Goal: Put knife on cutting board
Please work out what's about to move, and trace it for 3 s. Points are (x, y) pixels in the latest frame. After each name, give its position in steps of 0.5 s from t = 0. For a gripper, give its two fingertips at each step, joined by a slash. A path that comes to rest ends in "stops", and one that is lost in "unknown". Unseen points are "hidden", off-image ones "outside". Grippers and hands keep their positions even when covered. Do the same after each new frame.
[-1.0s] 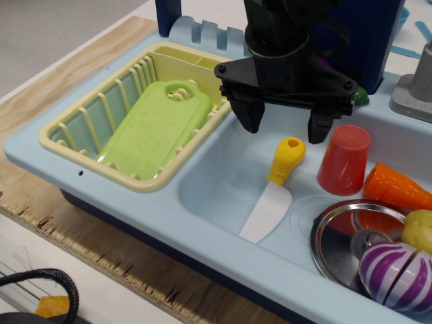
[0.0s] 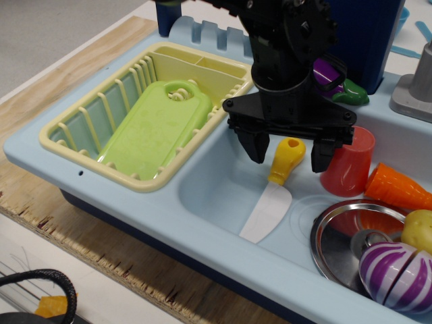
toy knife with yellow handle: (273, 192) (273, 192) (273, 192) (281, 194) (283, 160) (276, 115) (236, 92)
red plastic cup: (348, 161) (348, 161) (356, 163) (358, 162) (354, 163) stops
black robot gripper: (259, 162)/(318, 171) (256, 178)/(314, 188) (264, 182)/(315, 190) (272, 182)/(303, 187) (273, 147)/(302, 152) (264, 101)/(296, 106) (226, 78)/(257, 83)

